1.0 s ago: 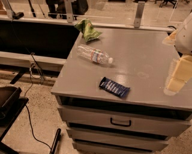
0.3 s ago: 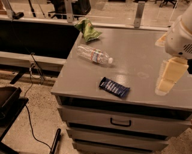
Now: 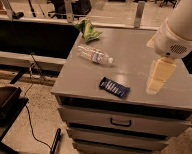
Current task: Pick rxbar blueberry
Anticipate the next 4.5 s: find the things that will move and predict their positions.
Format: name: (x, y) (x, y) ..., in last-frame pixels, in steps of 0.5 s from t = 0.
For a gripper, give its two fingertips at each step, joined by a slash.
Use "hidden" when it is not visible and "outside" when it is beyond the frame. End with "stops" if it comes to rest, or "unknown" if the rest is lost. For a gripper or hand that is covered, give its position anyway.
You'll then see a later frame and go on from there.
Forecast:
dark blue snack bar: (115, 88) (115, 88) (115, 88) (115, 88) (115, 88) (115, 88) (114, 90) (113, 94) (113, 96) (118, 92)
robot gripper with yellow fingers: (151, 92)/(148, 45) (141, 94)/(139, 51) (131, 99)/(131, 59) (124, 104)/(125, 67) (118, 105)/(121, 72) (117, 106)/(119, 75) (117, 105)/(119, 82) (117, 104)/(118, 91) (117, 103)/(118, 94) (122, 100)/(123, 91)

